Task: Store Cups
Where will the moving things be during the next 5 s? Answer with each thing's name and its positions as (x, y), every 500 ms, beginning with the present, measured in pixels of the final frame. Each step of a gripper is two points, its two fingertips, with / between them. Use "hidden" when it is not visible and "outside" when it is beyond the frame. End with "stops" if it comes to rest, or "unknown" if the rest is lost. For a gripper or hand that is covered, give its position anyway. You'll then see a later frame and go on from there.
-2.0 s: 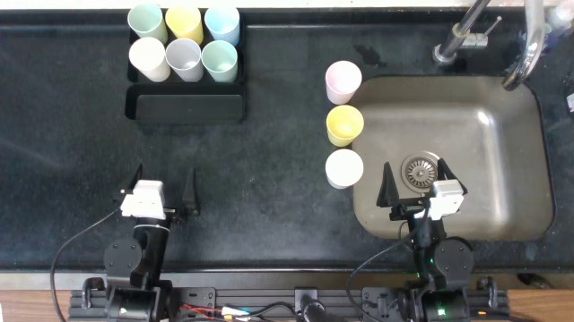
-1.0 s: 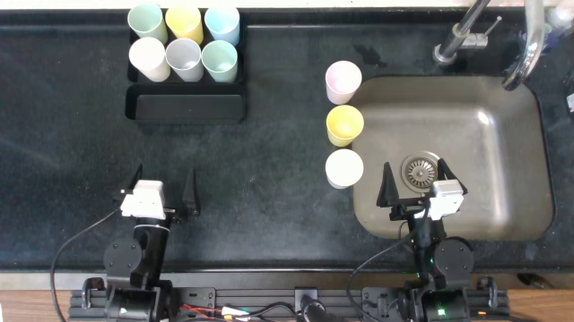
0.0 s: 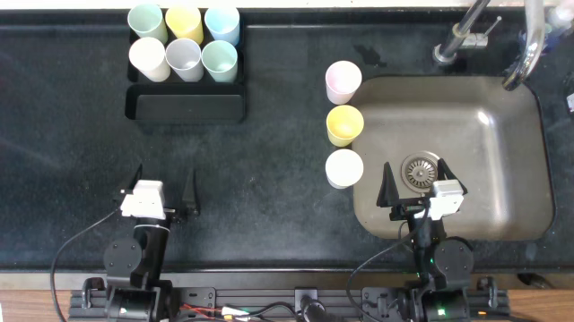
pink cup: (343, 82) (343, 82) (343, 82) (343, 82) (343, 82) (343, 82) (343, 82) (343, 83) (314, 72) (249, 58) (194, 72)
robot's left gripper: (142, 165)/(190, 168) (142, 165)/(190, 168) (137, 149)/(184, 149) (170, 75)/(219, 70) (269, 67)/(317, 59) (299, 77)/(346, 71) (304, 87)/(347, 82) (318, 89)/(335, 88) (318, 78)/(319, 78) (153, 83)/(154, 82) (120, 109)/(120, 109)

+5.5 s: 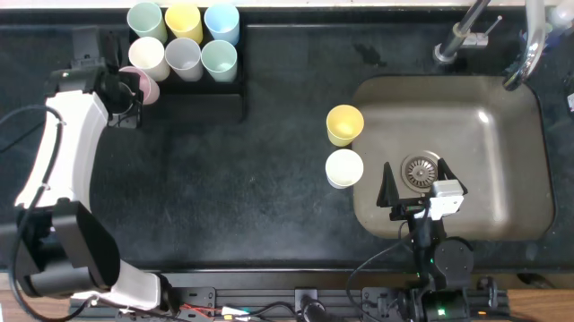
pink cup: (138, 86) (143, 86) (144, 91) (139, 96) stops
yellow cup: (344, 125) (344, 125) (344, 125) (344, 125) (344, 125) (344, 125) (344, 125) (344, 125) (344, 125) (343, 123) (318, 102)
robot's left gripper: (134, 106)/(134, 105) (135, 104)/(135, 103) (132, 103)/(133, 103) (123, 109)/(124, 109) (119, 112)/(131, 106) (84, 94)/(117, 77) (210, 87)/(256, 83) (288, 112)/(330, 115) (305, 114)/(343, 117) (319, 121)/(335, 121) (320, 110)/(321, 110)

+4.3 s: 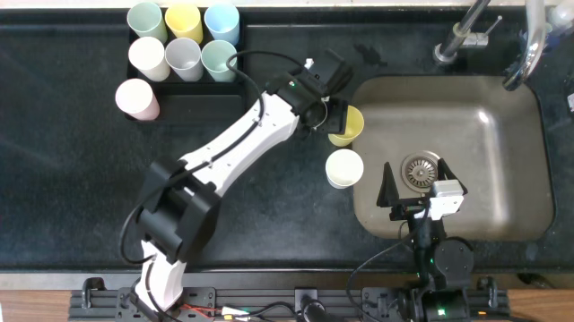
yellow cup: (344, 125) (341, 119) (283, 78) (223, 86) (174, 92) (172, 94) (170, 95) (173, 98) stops
robot's left gripper: (311, 121)/(339, 121) (327, 119)/(328, 119) (252, 82)/(253, 82) (168, 95)/(168, 94) (177, 112)/(177, 111) (181, 112)/(181, 111) (171, 113)/(171, 112) (175, 116)/(175, 115) (179, 122)/(178, 110) (176, 125)/(174, 108) (126, 58)/(132, 25)

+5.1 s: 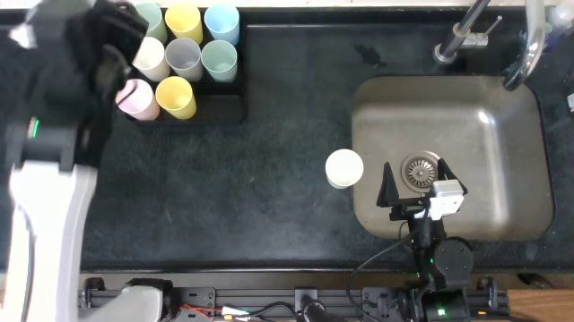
robot's left gripper: (106, 40)/(122, 2) (114, 109)/(163, 107) (141, 149)/(187, 153) (142, 161)/(188, 163) (146, 165)/(192, 168) stops
robot's right gripper: (390, 164)/(441, 161) (390, 164)/(441, 161) (390, 164)/(441, 161) (390, 164)/(441, 161) (390, 164)/(441, 161) (390, 164)/(441, 161) (390, 164)/(441, 161) (390, 164)/(441, 161) (387, 167)/(435, 165) (401, 156)/(459, 154) (377, 165)/(428, 158)

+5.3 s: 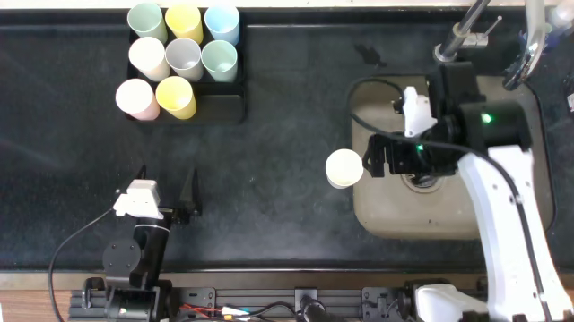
white cup: (343, 169) (343, 169) (343, 169) (345, 167) (328, 133) (293, 81) (269, 85) (246, 89) (226, 94) (228, 100) (226, 100)
robot's right gripper: (368, 169)/(415, 164) (361, 173)/(406, 165) (354, 174)/(395, 165) (368, 167)/(370, 167) (357, 161)/(358, 161) (300, 64)/(300, 64) (245, 81)/(245, 81) (244, 96)/(244, 96) stops

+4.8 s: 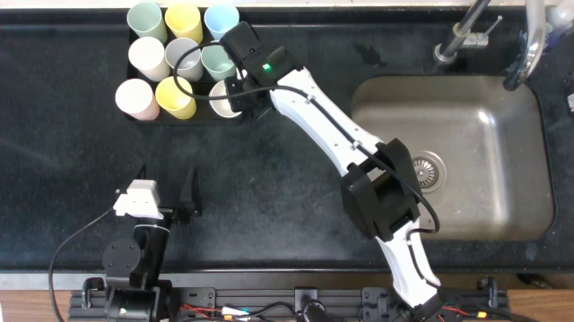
robot's right gripper: (246, 98)/(247, 97) (243, 99)/(248, 97) (235, 89)/(249, 84) (323, 11)/outside (422, 82)/(483, 73) (405, 146)/(464, 141) (399, 161)/(455, 156) (374, 170)/(422, 161) (393, 162)/(444, 162) (402, 161)/(453, 163) (401, 162)/(455, 161)

